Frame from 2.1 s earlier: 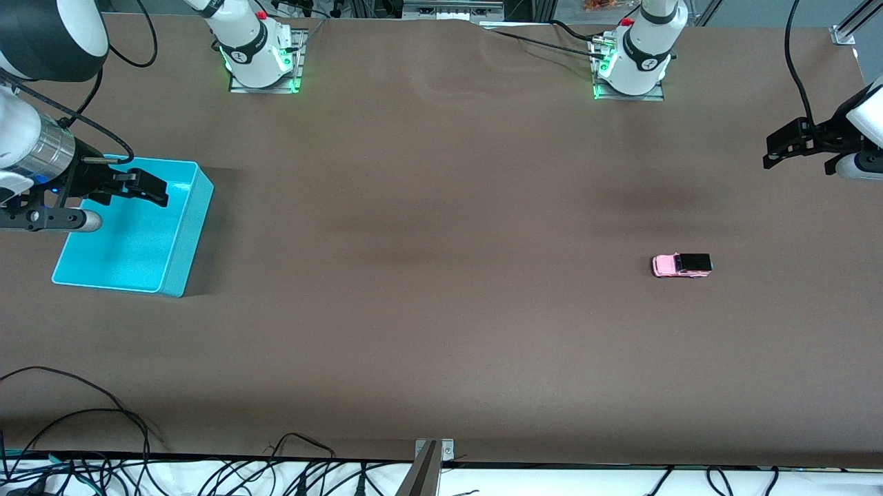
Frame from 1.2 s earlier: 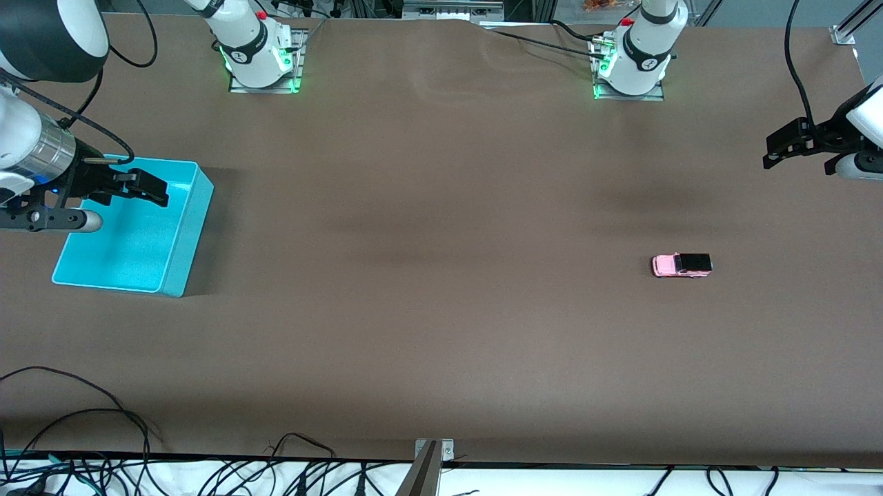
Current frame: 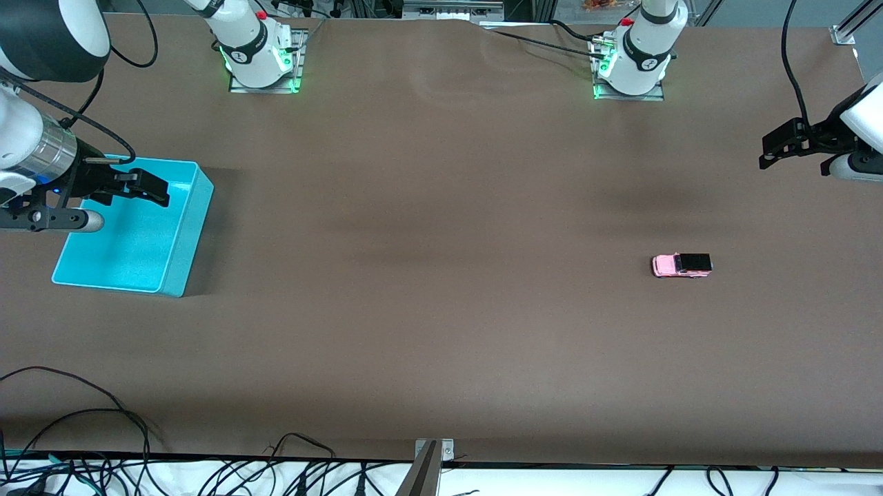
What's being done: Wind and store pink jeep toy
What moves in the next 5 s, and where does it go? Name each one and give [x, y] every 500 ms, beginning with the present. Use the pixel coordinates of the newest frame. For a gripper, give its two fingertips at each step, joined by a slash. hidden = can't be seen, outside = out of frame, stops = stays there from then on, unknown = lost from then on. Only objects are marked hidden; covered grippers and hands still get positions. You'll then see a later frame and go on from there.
robot's left gripper: [763, 163]/[820, 169] [756, 164]/[812, 171] [752, 180]/[807, 187] [748, 182]/[798, 186] [729, 207]/[774, 210] [715, 229]/[759, 232] [698, 238]/[739, 248] [698, 237]/[731, 262] [696, 241]/[716, 273] [688, 244]/[701, 278] [685, 251]/[696, 281]

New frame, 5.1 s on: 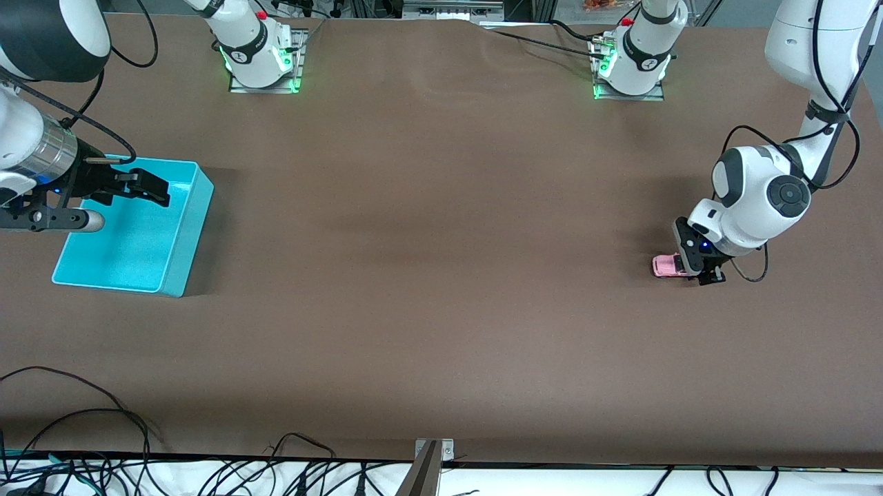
pink toy jeep with black roof: [682, 265] [681, 270] [660, 271] [646, 270] [664, 270] [694, 270] [725, 265] [734, 262] [738, 261] [741, 259] [713, 259]
robot's left gripper: [685, 254]/[693, 279] [686, 259]/[692, 277] [671, 265]/[676, 283] [649, 261]/[653, 279] [668, 262]/[672, 280] [697, 261]/[702, 279] [730, 257]/[734, 276] [744, 253]/[748, 271] [748, 251]/[754, 269] [748, 249]/[754, 269] [752, 240]/[763, 274]

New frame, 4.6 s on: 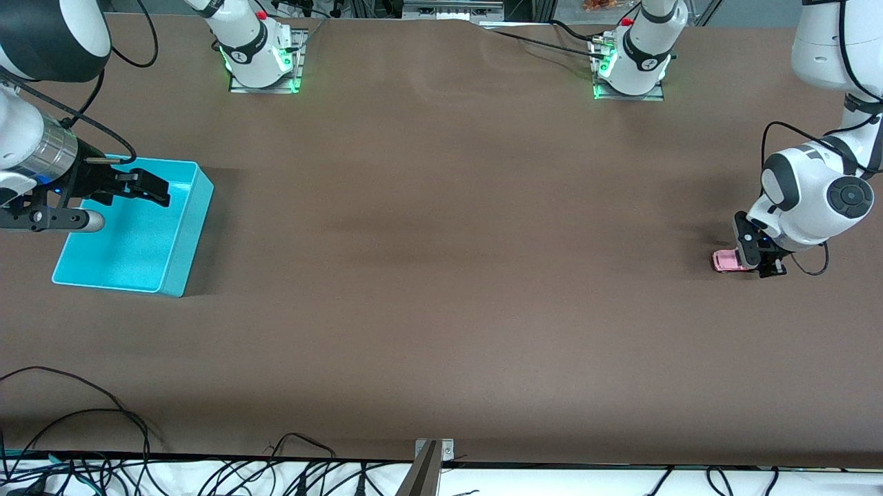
pink toy jeep with black roof: [742, 259] [705, 259] [658, 259] [569, 260] [456, 260] [334, 258] [222, 255] stops
robot's left gripper: [747, 245]/[754, 270] [756, 242]/[767, 276] [781, 242]/[802, 276] [792, 237]/[818, 271] [802, 239]/[831, 274] [798, 249]/[828, 285] [800, 242]/[830, 281] [796, 216]/[833, 255] [796, 205]/[838, 241] [818, 168]/[869, 203] [806, 154]/[864, 183]
robot's right gripper: [113, 200]/[165, 201] [114, 200]/[165, 201] [114, 200]/[166, 201] [114, 200]/[166, 201] [114, 200]/[166, 201] [114, 200]/[166, 201] [114, 200]/[166, 201] [120, 201]/[171, 201] [133, 212]/[182, 211] [148, 241]/[189, 215] [181, 276]/[200, 238]

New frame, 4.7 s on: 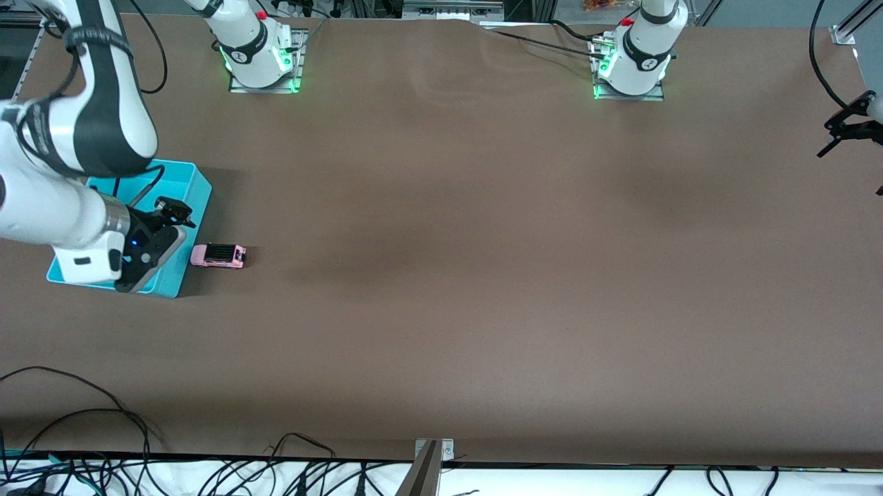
pink toy jeep with black roof: [218, 255] [218, 255] [218, 255] [219, 254] [217, 257] [185, 251] [150, 233] [145, 215] [149, 207] [154, 207] [156, 207]
robot's left gripper: [823, 156]/[878, 190] [800, 155]/[860, 175] [793, 153]/[850, 156] [781, 154]/[837, 152] [777, 153]/[833, 153] [774, 146]/[829, 145] [760, 144]/[816, 143] [711, 138]/[767, 136] [701, 136]/[758, 133] stops
robot's right gripper: [159, 260]/[190, 225] [192, 278]/[206, 240] [209, 273]/[217, 237] [218, 264]/[224, 238] [217, 267]/[220, 248] [188, 270]/[191, 247] [121, 240]/[125, 217] [133, 222]/[136, 202] [148, 215]/[151, 196] [151, 221]/[155, 193] [134, 246]/[142, 208]

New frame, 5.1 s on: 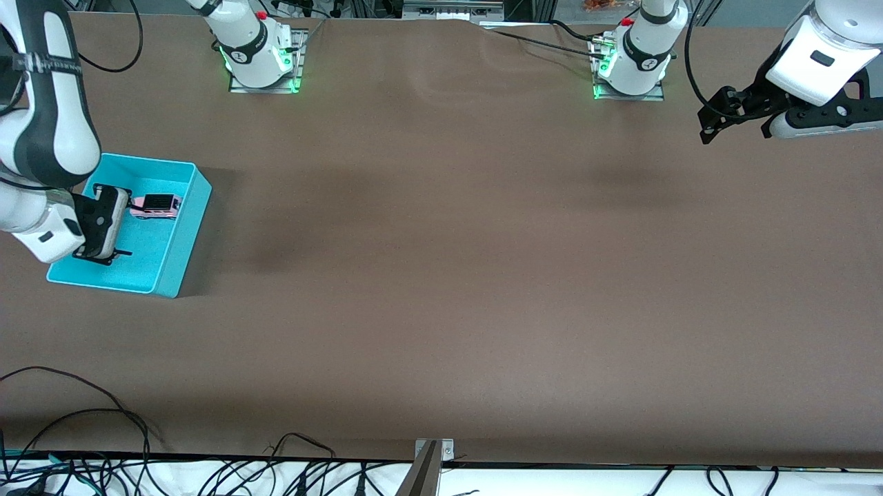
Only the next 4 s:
robot's left gripper: [706, 137]/[762, 132] [715, 139]/[770, 133] [722, 141]/[777, 134] [732, 148]/[786, 139] [739, 149]/[792, 139] stops
robot's right gripper: [129, 250]/[140, 211] [114, 245]/[147, 210] [119, 224]/[169, 218] [100, 215]/[153, 216] [93, 182]/[143, 186] [94, 186]/[145, 189] stops

